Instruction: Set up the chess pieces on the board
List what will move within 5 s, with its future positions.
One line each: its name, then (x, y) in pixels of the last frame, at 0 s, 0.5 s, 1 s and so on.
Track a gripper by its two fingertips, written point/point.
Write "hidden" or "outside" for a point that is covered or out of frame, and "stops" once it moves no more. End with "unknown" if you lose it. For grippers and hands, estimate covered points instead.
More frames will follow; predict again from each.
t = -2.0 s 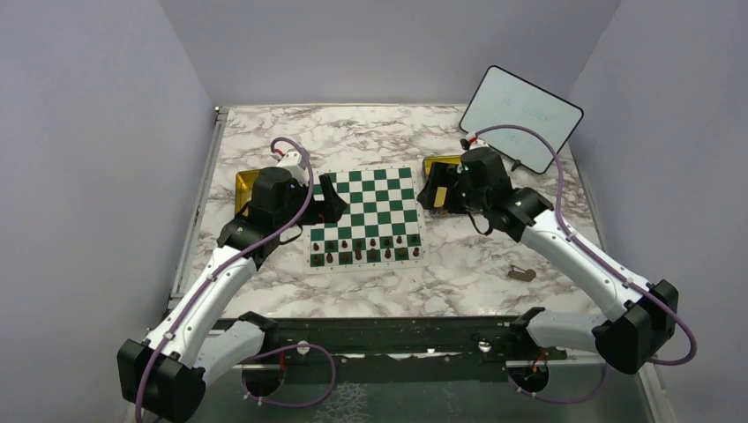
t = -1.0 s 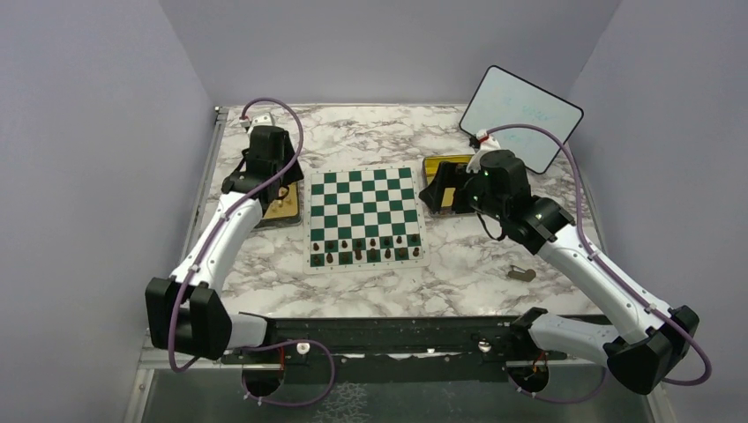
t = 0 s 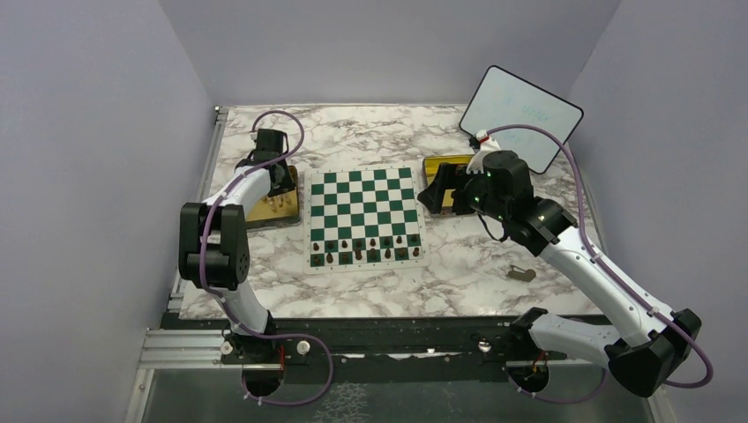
light wooden pawn: (284, 193) (284, 193) (284, 193) (287, 184) (304, 171) (321, 183) stops
robot's left gripper: (281, 191)/(287, 189) (282, 193)/(288, 192) (285, 194)/(286, 193) (282, 185)/(283, 185) (302, 166)/(303, 166) (319, 183)/(320, 183) (317, 185)/(319, 185) (316, 184)/(318, 184) (315, 184)/(319, 184) (310, 179)/(320, 179) (285, 161)/(294, 159)

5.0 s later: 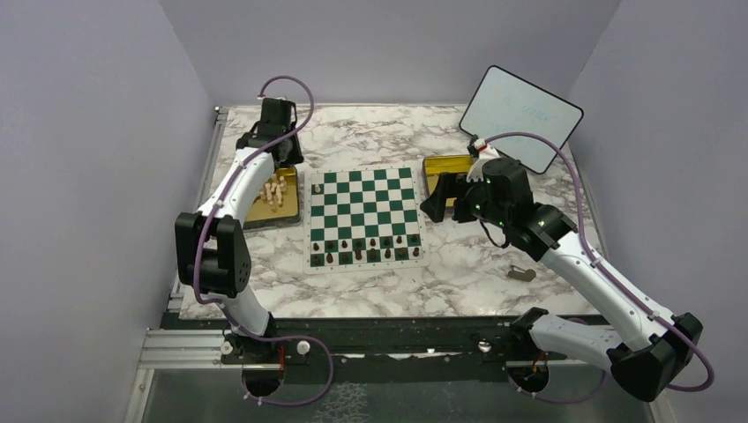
light wooden pawn: (263, 193) (263, 193) (263, 193) (263, 193) (263, 193) (263, 193) (263, 193) (263, 190) (272, 183) (314, 173) (332, 179)
robot's left gripper: (286, 161)/(295, 159) (255, 180)/(261, 177) (256, 190)/(261, 188) (259, 193)/(263, 191) (260, 194)/(264, 192) (259, 194)/(264, 192) (261, 194)/(263, 193) (259, 189)/(261, 188) (270, 178)/(272, 178) (320, 162)/(322, 162) (329, 178)/(331, 178)

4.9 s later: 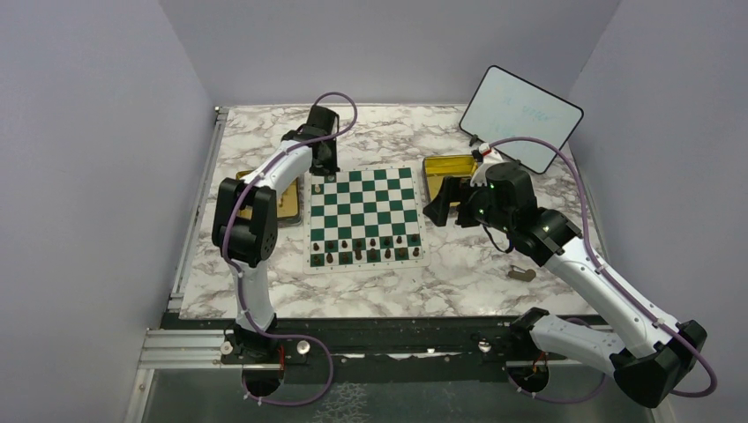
robot's left gripper: (329, 174)/(331, 174) (328, 183)/(330, 183) (329, 185)/(330, 185) (327, 186)/(332, 186) (326, 183)/(332, 183) (298, 161)/(306, 160) (257, 183)/(265, 180) (255, 183)/(263, 180) (256, 187)/(263, 184) (260, 186)/(261, 185) (258, 180)/(259, 180)

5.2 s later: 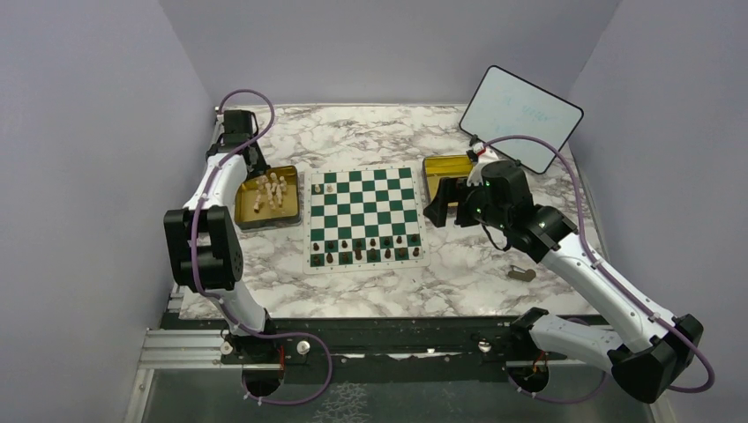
light wooden chess piece: (264, 178) (279, 161) (322, 161) (331, 169) (331, 173) stops
robot's left gripper: (257, 174)/(258, 173) (270, 159)/(272, 159) (325, 152)/(327, 152) (330, 165)/(331, 165) (328, 167)/(329, 167) (328, 172)/(330, 172) (327, 172)/(331, 172) (325, 170)/(331, 170) (309, 153)/(317, 153) (262, 184)/(270, 182) (245, 193)/(254, 190)

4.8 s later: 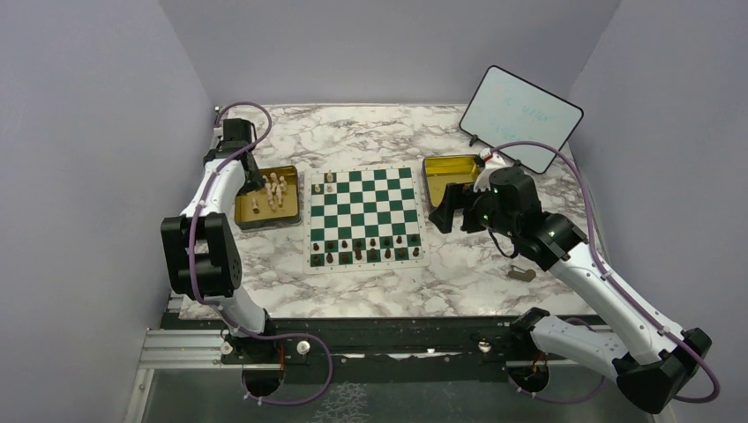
light wooden bishop: (255, 204) (255, 204) (255, 204) (256, 204) (258, 194) (267, 182) (303, 180) (358, 196) (367, 196) stops
robot's left gripper: (247, 192)/(255, 189) (249, 199)/(258, 196) (249, 205)/(258, 202) (255, 204)/(258, 203) (256, 199)/(259, 198) (260, 176)/(262, 175) (316, 166)/(319, 166) (360, 197)/(362, 199) (369, 198)/(370, 200) stops
robot's right gripper: (431, 215)/(462, 211) (432, 216)/(463, 211) (432, 216)/(463, 211) (433, 216)/(465, 211) (433, 215)/(464, 212) (422, 210)/(452, 211) (395, 184)/(419, 186) (389, 180)/(397, 181) (375, 190)/(383, 192) (365, 194)/(372, 195) (368, 194)/(371, 194)

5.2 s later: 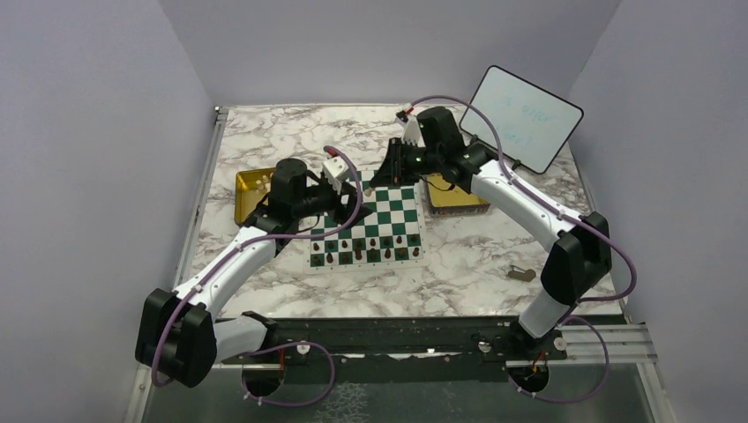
light wooden bishop: (368, 190) (385, 167) (383, 169) stops
robot's left gripper: (358, 190)/(373, 209) (336, 193)/(362, 211) (306, 187)/(338, 203) (301, 186)/(334, 200) (301, 186)/(334, 200) (301, 186)/(334, 200) (301, 186)/(334, 200) (300, 186)/(333, 200) (301, 189)/(335, 199) (272, 182)/(299, 179) (252, 177)/(266, 172)
robot's right gripper: (372, 183)/(375, 183) (389, 162)/(393, 162) (381, 164)/(385, 163) (379, 165)/(382, 165) (379, 171)/(382, 170) (377, 170)/(380, 169) (376, 170)/(381, 170) (370, 169)/(386, 166) (371, 162)/(401, 158) (390, 180)/(421, 175) (410, 205)/(440, 198)

